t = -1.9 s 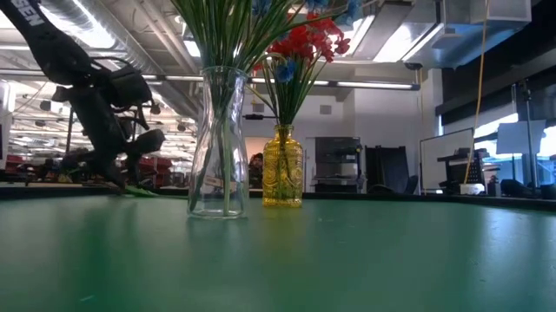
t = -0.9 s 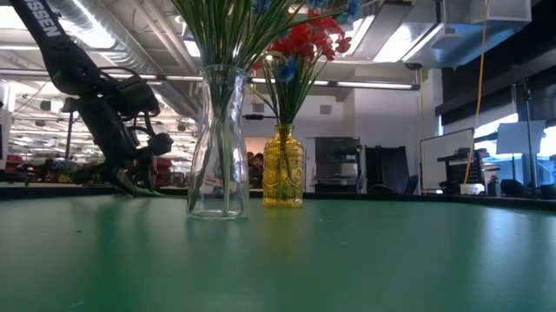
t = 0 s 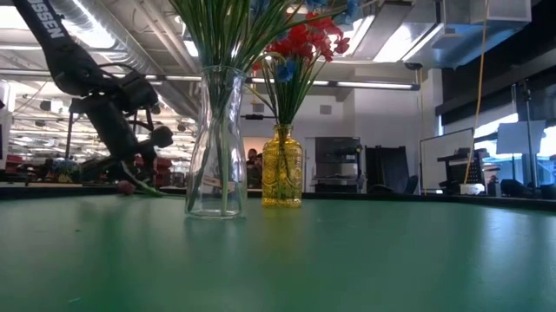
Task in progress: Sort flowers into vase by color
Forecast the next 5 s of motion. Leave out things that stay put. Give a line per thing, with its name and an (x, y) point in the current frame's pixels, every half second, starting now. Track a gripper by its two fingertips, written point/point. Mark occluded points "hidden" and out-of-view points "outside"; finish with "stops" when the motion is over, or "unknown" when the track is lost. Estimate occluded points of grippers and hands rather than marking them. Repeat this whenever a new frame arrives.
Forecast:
pink tulip with green stem: (147, 188) (149, 189) (155, 143) hidden hidden hidden hidden hidden hidden hidden hidden
robot's left gripper: (141, 185)/(152, 180) (148, 197)/(149, 197) (178, 147)/(178, 147) (176, 30)/(176, 30) outside outside outside outside outside outside outside

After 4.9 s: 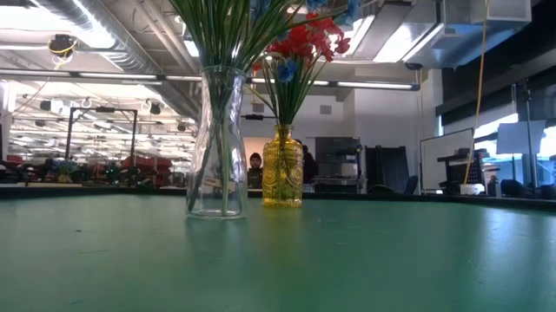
pink tulip with green stem: hidden hidden hidden (342, 17) (328, 29) (313, 37) (299, 44) (284, 51) (283, 47) (284, 50) (281, 71)
yellow glass vase: (282, 168) (282, 168) (282, 168) (282, 168) (282, 168) (278, 168) (273, 168) (269, 168) stops
robot's right gripper: outside outside outside outside (325, 14)/(325, 14) (302, 36)/(302, 36) (296, 25)/(296, 25) (289, 27)/(289, 27) (286, 39)/(286, 39) (293, 20)/(293, 20) (279, 58)/(279, 58)

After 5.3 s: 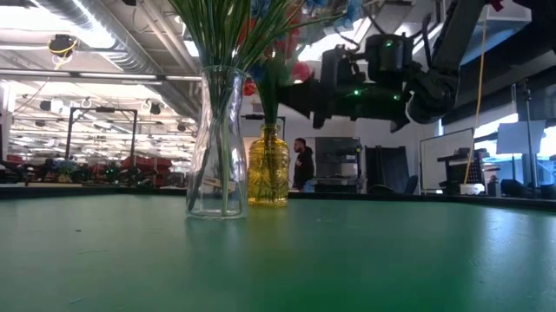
robot's left gripper: outside outside outside outside outside (174, 17)/(173, 1) (158, 5)/(157, 4) (152, 26)/(152, 26) (151, 33)/(151, 33) (151, 38)/(151, 38) (154, 44)/(154, 44)
robot's right gripper: (272, 91)/(272, 91) (273, 97)/(273, 105) (294, 73)/(292, 94) (326, 61)/(321, 84) (355, 58)/(349, 81) (384, 39)/(374, 61) (445, 3)/(442, 7) (455, 13)/(454, 14) (433, 62)/(433, 62) (431, 71)/(431, 71) (430, 90)/(430, 90)

